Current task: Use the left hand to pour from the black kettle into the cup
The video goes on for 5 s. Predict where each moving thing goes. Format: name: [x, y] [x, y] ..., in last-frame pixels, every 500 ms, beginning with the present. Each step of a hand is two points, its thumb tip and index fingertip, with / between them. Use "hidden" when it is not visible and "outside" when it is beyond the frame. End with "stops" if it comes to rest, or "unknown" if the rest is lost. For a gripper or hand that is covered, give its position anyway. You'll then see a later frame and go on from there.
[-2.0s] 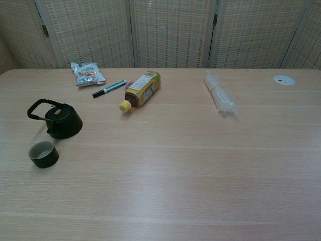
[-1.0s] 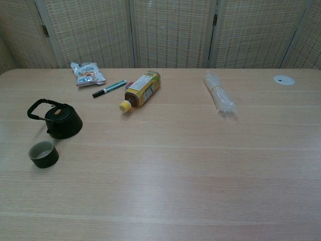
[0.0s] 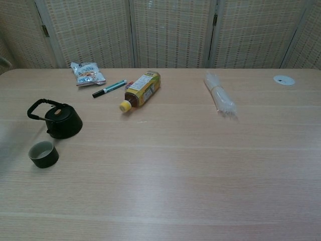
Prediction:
black kettle: [60, 119] [60, 119] [60, 119] [63, 119] [70, 119] [78, 119] [83, 118] stops
left robot hand: [0, 103]/[11, 66] [11, 102]/[31, 65] [21, 108]/[42, 76] [31, 113]/[53, 83] [41, 116]/[64, 86] [55, 118]/[78, 88] [68, 119]/[90, 89] [64, 121]/[88, 90] [61, 126]/[85, 103] [59, 129]/[80, 111] [56, 129]/[72, 116]

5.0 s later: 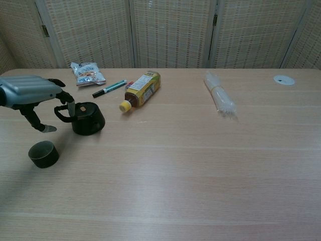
black kettle: [84, 118] [81, 120] [79, 123] [77, 124] [75, 124] [75, 125] [74, 127] [74, 128] [79, 129] [82, 129] [80, 125]
left robot hand: [56, 130]/[72, 116] [61, 133]/[73, 122] [59, 136]/[71, 124] [56, 141]/[67, 127] [52, 148]/[63, 133] [50, 155]/[58, 140] [52, 154]/[51, 141] [59, 149]/[48, 133] [78, 141]/[59, 123] [89, 131]/[65, 114] [91, 121]/[63, 106]

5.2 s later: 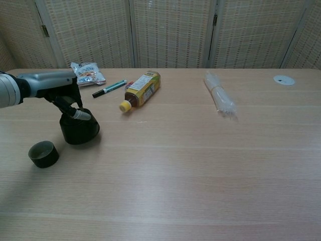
black kettle: [78, 123] [68, 116] [55, 111] [36, 107] [22, 113] [13, 121] [9, 125] [7, 122] [6, 119] [5, 118] [3, 116]
left robot hand: [90, 117]/[61, 103] [82, 105]/[52, 96] [66, 98]/[39, 91] [51, 99]/[25, 91] [36, 106]/[10, 97] [26, 116]/[1, 106] [23, 122]/[0, 112] [22, 121]/[0, 110] [22, 119]/[0, 109] [21, 118]/[0, 108] [20, 117]/[0, 107]

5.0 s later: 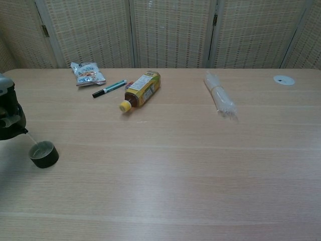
black kettle: [3, 116] [3, 115] [3, 117] [5, 119] [9, 123] [20, 120] [45, 113] [64, 114] [75, 118] [76, 123] [74, 125]
left robot hand: [20, 117]/[0, 107] [19, 116]/[0, 106] [19, 117]/[0, 107] [20, 118]/[0, 108] [22, 117]/[0, 107] [30, 104]/[4, 97] [56, 74]/[24, 83] [80, 83]/[47, 88] [93, 92]/[61, 94] [97, 102]/[66, 103] [94, 96]/[82, 100]

